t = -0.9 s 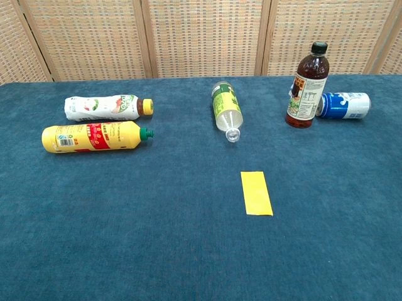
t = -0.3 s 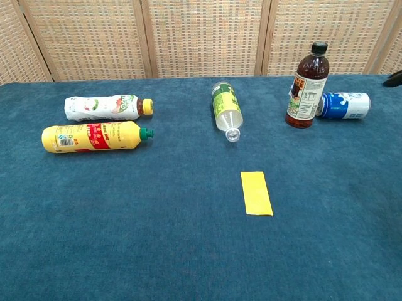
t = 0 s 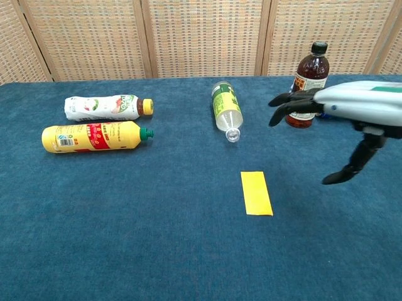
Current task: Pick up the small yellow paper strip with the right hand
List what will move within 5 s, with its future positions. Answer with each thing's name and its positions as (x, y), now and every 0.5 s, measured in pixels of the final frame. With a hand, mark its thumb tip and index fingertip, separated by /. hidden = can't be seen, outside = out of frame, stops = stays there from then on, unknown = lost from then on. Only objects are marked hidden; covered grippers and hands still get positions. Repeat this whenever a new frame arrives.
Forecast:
small yellow paper strip: (256, 193) (256, 193) (256, 193) (255, 189) (256, 190) (256, 192) (256, 192) (256, 189) (253, 185) (238, 162) (197, 97)
right robot hand: (323, 182)/(271, 124) (258, 215)/(222, 178) (259, 223)/(226, 187) (263, 203)/(236, 170) (271, 201)/(243, 166) (267, 214)/(242, 180) (263, 216)/(240, 182) (259, 206)/(242, 180) (250, 191)/(244, 186) (235, 159)/(231, 154) (190, 82)/(187, 74)

